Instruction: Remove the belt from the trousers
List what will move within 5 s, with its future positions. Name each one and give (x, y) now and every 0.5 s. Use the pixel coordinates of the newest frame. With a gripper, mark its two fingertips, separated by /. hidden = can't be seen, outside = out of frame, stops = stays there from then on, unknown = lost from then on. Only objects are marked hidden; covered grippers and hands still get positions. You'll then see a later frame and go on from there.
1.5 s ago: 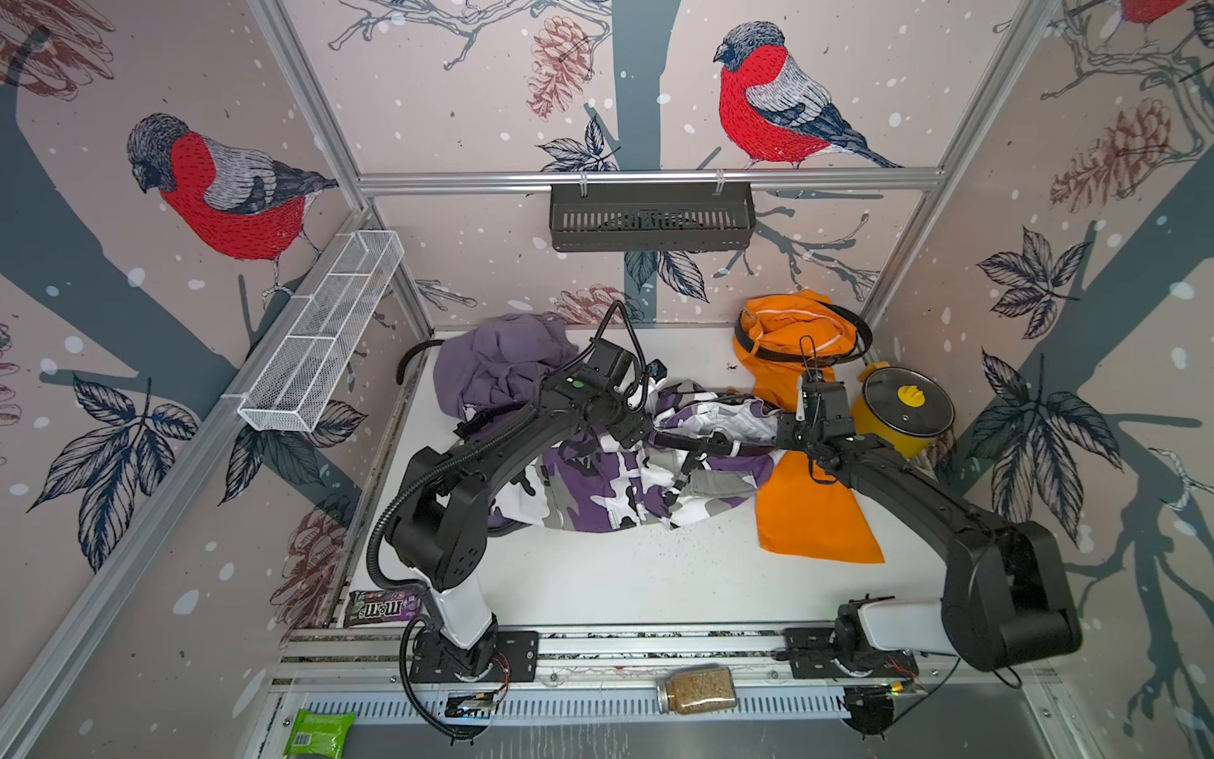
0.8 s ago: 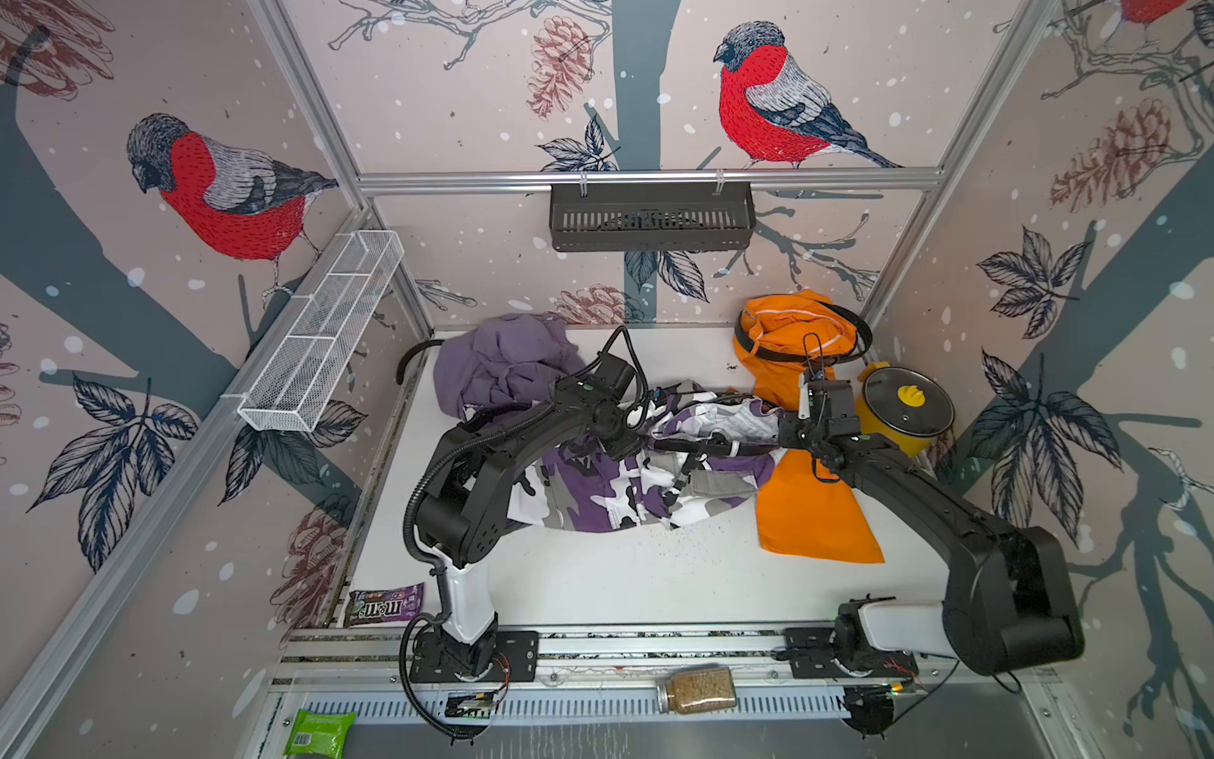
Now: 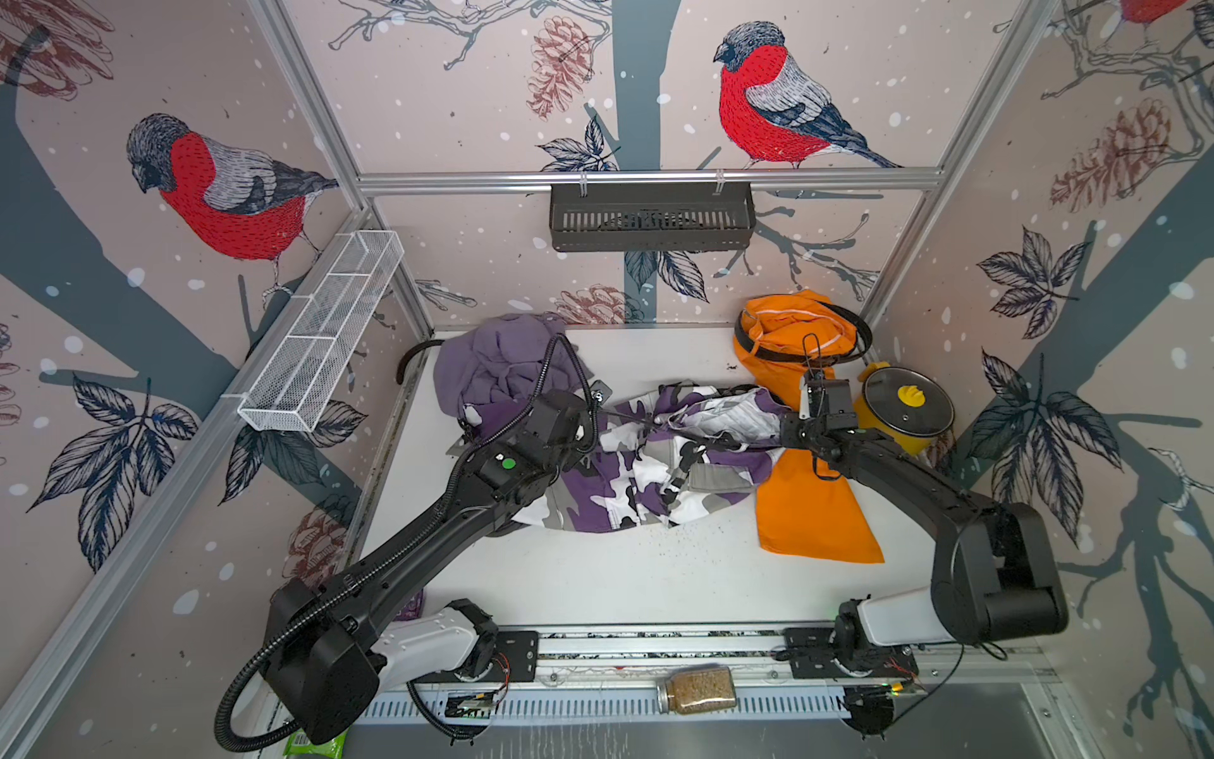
black belt: (596, 429) (585, 421) (574, 413) (580, 410) (597, 410) (609, 407) (601, 390) (593, 374) (564, 354) (524, 332) (593, 313)
left gripper: (586, 465)/(596, 454) (575, 438)/(584, 428) (564, 411)/(572, 403) (583, 401)/(591, 393) (623, 403)/(630, 394) (648, 399)/(656, 390) (617, 375)/(625, 366) (586, 350)/(593, 342) (549, 311)/(556, 303) (528, 257)/(536, 250) (618, 236)/(626, 229)

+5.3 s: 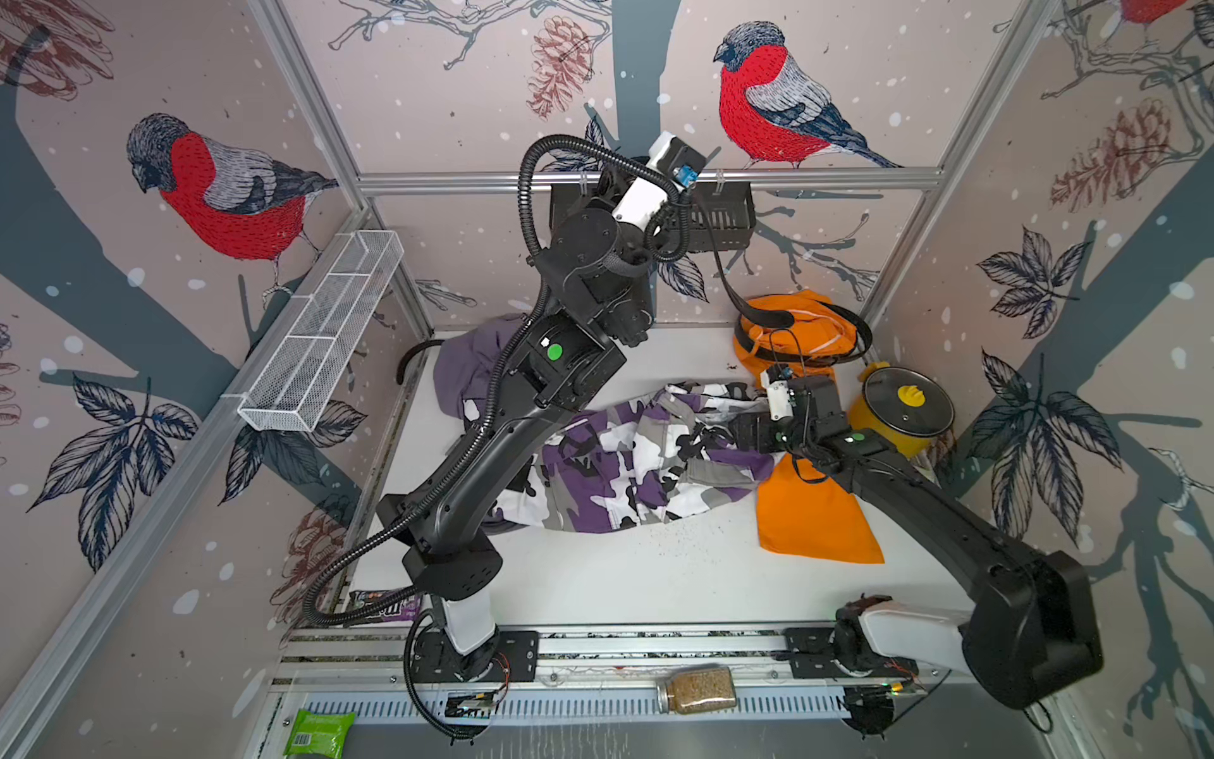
purple camouflage trousers: (622, 461) (622, 461) (622, 461) (612, 460) (598, 458) (587, 453) (577, 447) (572, 419) (570, 392) (569, 395) (565, 404)
black belt: (664, 285) (679, 294) (635, 337) (618, 347) (609, 349) (596, 350) (581, 351) (591, 356) (603, 361) (598, 361) (592, 361)
orange trousers: (806, 429) (806, 429) (806, 429) (800, 429) (793, 429) (786, 429) stops
left gripper: (679, 218)/(689, 211) (670, 226)/(679, 218) (624, 294)/(632, 286) (605, 332)/(610, 316) (594, 364)/(595, 336) (614, 396)/(615, 369) (641, 428)/(645, 406) (623, 342)/(628, 327) (596, 252)/(603, 244) (580, 276)/(591, 272) (564, 306)/(580, 304)
right gripper: (734, 425)/(734, 440) (730, 454)/(732, 472) (745, 447)/(746, 466) (721, 443)/(723, 460) (688, 439)/(690, 453) (666, 403)/(668, 415) (647, 358)/(650, 370) (682, 357)/(689, 375) (728, 371)/(737, 395) (743, 387)/(751, 409) (749, 393)/(755, 413)

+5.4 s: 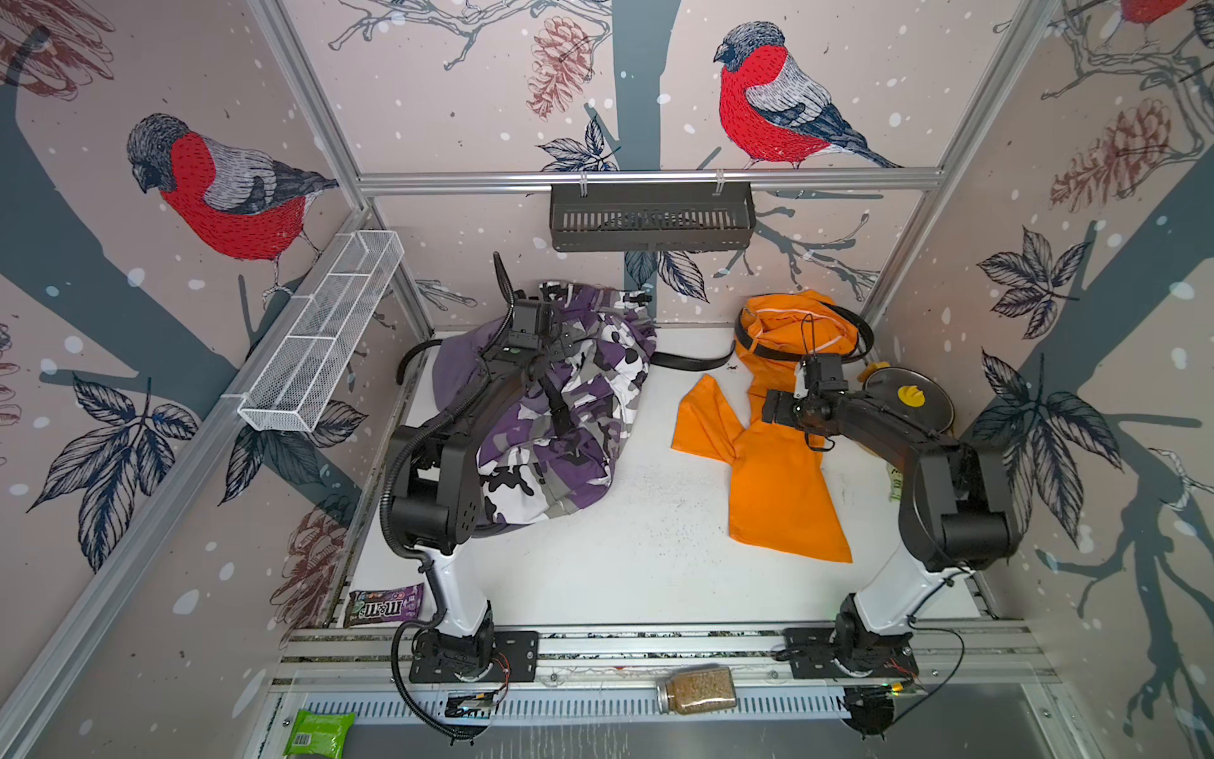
black belt: (592, 361) (588, 361) (582, 363) (575, 365) stops
orange trousers: (778, 429) (744, 417) (732, 419) (720, 421) (710, 421) (696, 427) (692, 429) (690, 427) (688, 421) (670, 439) (659, 466)
black belt: (802, 336) (797, 340) (787, 343) (778, 346) (771, 350) (759, 366) (757, 368) (783, 362) (766, 346) (711, 388) (675, 462)
left gripper: (550, 315)/(571, 319) (586, 374)/(594, 355) (633, 404)/(640, 387) (679, 434)/(687, 420) (679, 458)/(687, 447) (651, 469)/(658, 459) (647, 469)/(654, 459) (647, 469)/(654, 459) (631, 444)/(638, 430) (602, 420)/(607, 398) (598, 430)/(603, 407)
right gripper: (764, 400)/(764, 417) (708, 406)/(709, 417) (733, 383)/(734, 396) (758, 360)/(758, 375) (768, 349)/(769, 365) (755, 378)/(763, 389) (753, 379)/(761, 389) (770, 364)/(778, 374) (744, 332)/(752, 343) (697, 387)/(704, 397) (675, 469)/(683, 479)

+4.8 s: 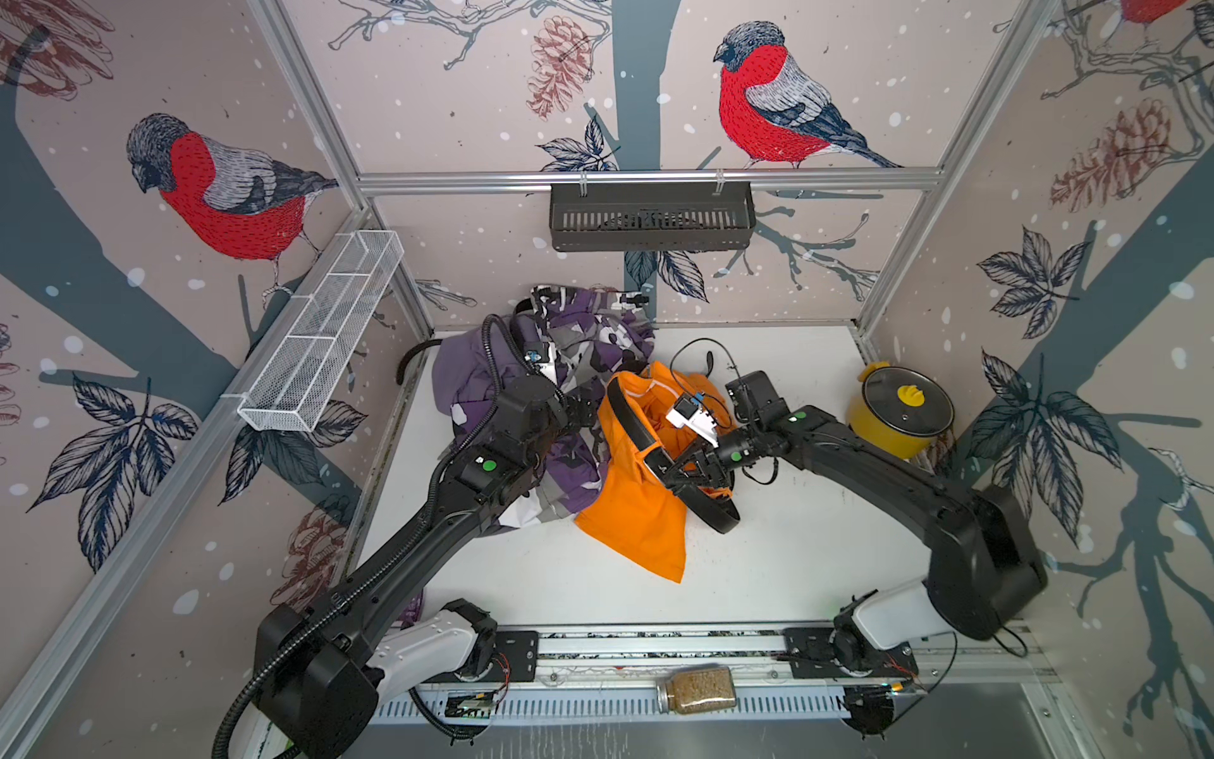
orange trousers: (656, 467) (663, 465) (667, 465) (673, 463) (680, 459) (684, 455) (684, 452) (681, 455) (659, 470) (666, 479) (671, 476)
black belt: (671, 457) (679, 469) (680, 487) (684, 498) (692, 494) (692, 485) (687, 475) (680, 466) (665, 463) (687, 496) (697, 500)
left gripper: (590, 421)/(594, 397) (611, 443)/(616, 422) (631, 463)/(641, 442) (643, 489)/(657, 465) (643, 504)/(658, 480) (628, 497)/(642, 472) (607, 486)/(618, 460) (598, 473)/(607, 448) (576, 456)/(583, 433) (609, 460)/(619, 437) (664, 487)/(677, 467)
right gripper: (671, 469)/(679, 478) (681, 469)/(688, 479) (689, 473)/(697, 484) (694, 472)/(704, 484) (688, 479)/(699, 493) (671, 510)/(686, 526) (658, 529)/(673, 546) (649, 494)/(662, 510) (636, 466)/(646, 478) (673, 488)/(681, 498) (689, 490)/(697, 500)

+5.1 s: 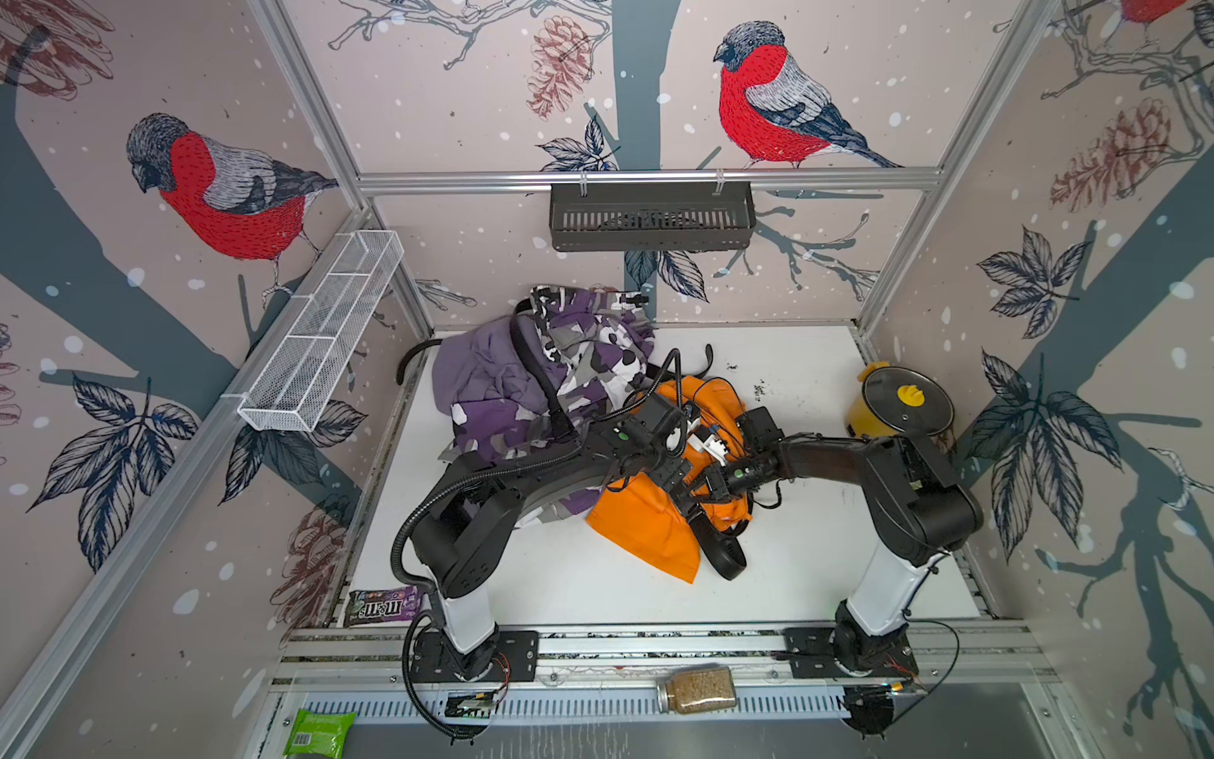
black belt: (698, 499) (704, 497) (706, 491) (704, 485) (704, 484) (702, 476) (706, 453) (709, 448) (714, 444) stops
left gripper: (675, 493)/(689, 474) (674, 483)/(686, 468) (671, 472)/(682, 462) (667, 467)/(676, 457) (666, 467)/(675, 457) (655, 444)/(665, 430) (633, 454)/(645, 431) (640, 447)/(653, 424) (658, 457)/(674, 431) (669, 445)/(682, 422) (661, 454)/(675, 430)
right gripper: (690, 490)/(698, 499) (689, 491)/(698, 501) (685, 494)/(693, 505) (678, 494)/(685, 505) (675, 488)/(683, 500) (687, 479)/(697, 487) (698, 452)/(706, 460) (698, 444)/(706, 452) (703, 439)/(711, 448) stops

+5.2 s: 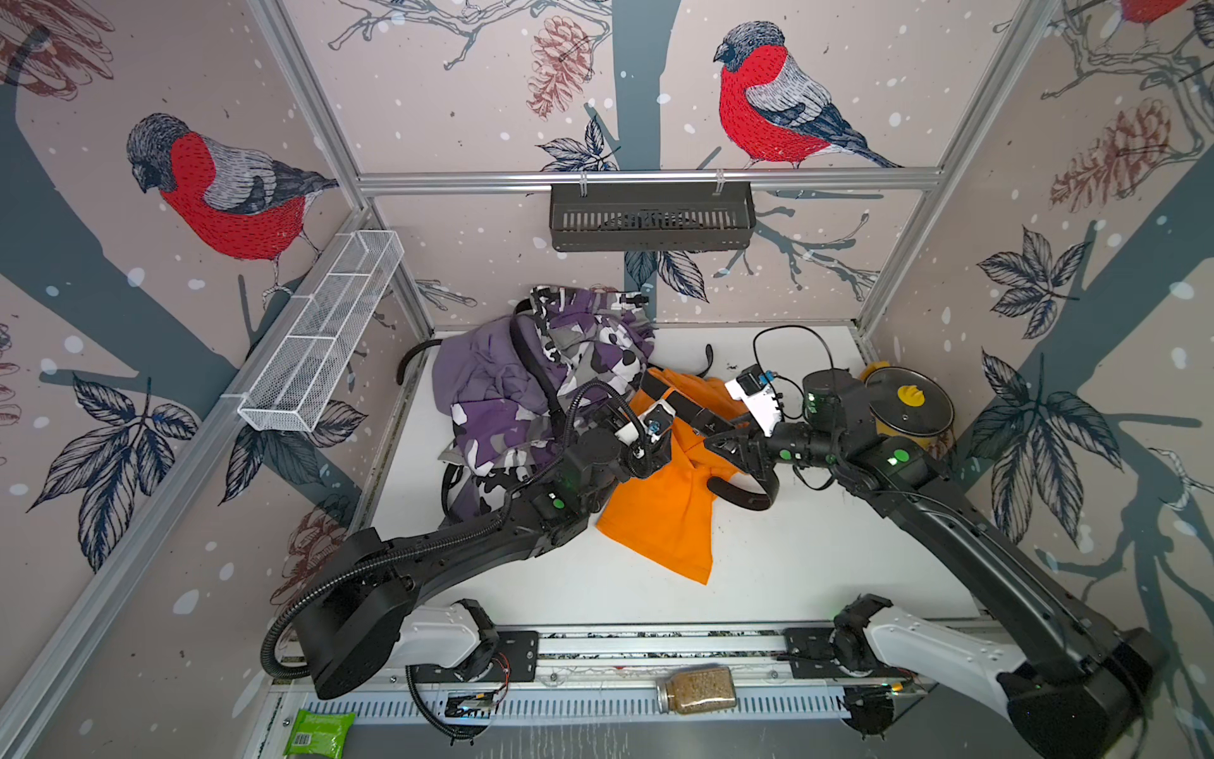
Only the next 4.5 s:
black belt: (717, 442) (719, 446) (721, 451) (719, 461) stops
left gripper: (658, 457)/(671, 433) (666, 453)/(680, 430) (674, 449)/(689, 427) (674, 457)/(688, 437) (673, 469)/(685, 450) (653, 478)/(664, 461) (635, 493)/(651, 474) (643, 483)/(659, 462) stops
right gripper: (708, 438)/(715, 448) (707, 439)/(714, 449) (706, 440)/(713, 450) (702, 458)/(711, 467) (698, 480)/(708, 490) (687, 465)/(696, 474) (697, 457)/(705, 466) stops

